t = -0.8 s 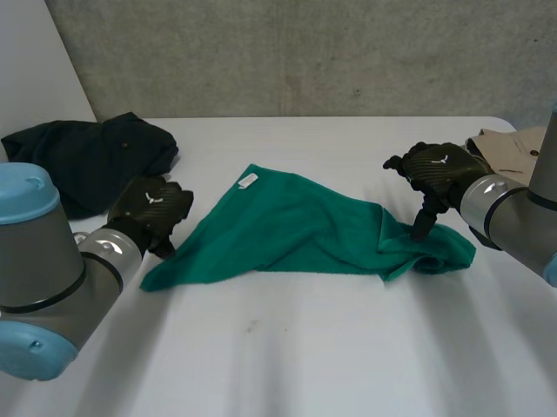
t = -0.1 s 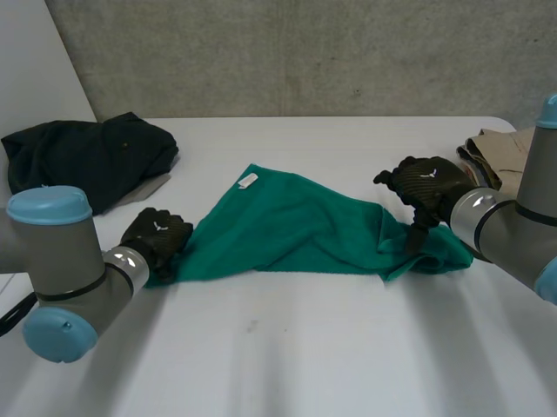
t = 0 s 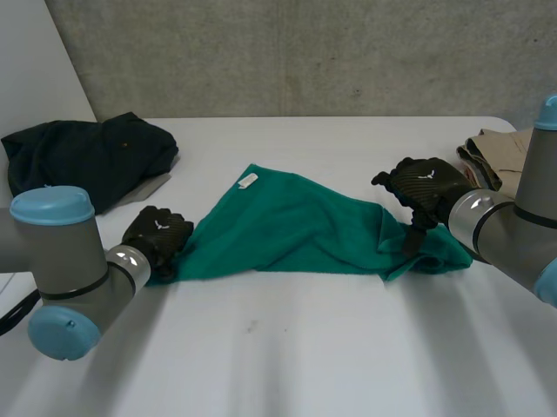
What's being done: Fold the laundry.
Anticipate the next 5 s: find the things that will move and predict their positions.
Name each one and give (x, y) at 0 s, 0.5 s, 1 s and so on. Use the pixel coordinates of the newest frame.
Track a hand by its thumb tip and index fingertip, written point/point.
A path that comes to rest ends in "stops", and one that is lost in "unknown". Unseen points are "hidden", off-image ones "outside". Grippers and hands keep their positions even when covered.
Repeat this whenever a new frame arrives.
green towel: (301, 229) (300, 228) (301, 224) (308, 237) (308, 173) (287, 106) (280, 200) (284, 205) (287, 207) (305, 252) (313, 272)
left robot hand: (167, 276)/(180, 253) (146, 222)/(159, 205) (141, 214)/(153, 196) (119, 212)/(131, 194) (91, 215)/(104, 198) outside (123, 239)/(132, 212) (119, 262)/(139, 213) (119, 275)/(141, 240) (90, 307)/(106, 287) (119, 249)/(135, 230)
right robot hand: (408, 252)/(372, 182) (424, 294)/(388, 243) (415, 278)/(385, 244) (445, 248)/(424, 224) (500, 216)/(486, 193) outside (451, 230)/(443, 215) (464, 238)/(457, 224) (469, 244)/(461, 230) (533, 311)/(507, 291) (493, 247)/(483, 235)

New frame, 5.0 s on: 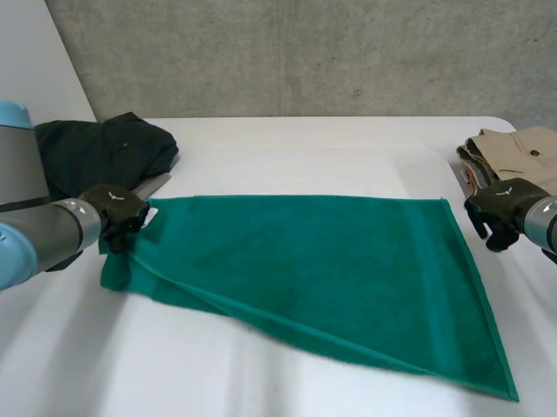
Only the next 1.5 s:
left robot hand: (119, 249)/(135, 230) (129, 248)/(143, 227) (123, 247)/(137, 227) (95, 349)/(124, 318)
right robot hand: (493, 247)/(483, 235) (460, 391)/(414, 318) (454, 363)/(434, 334) (520, 365)/(496, 348)

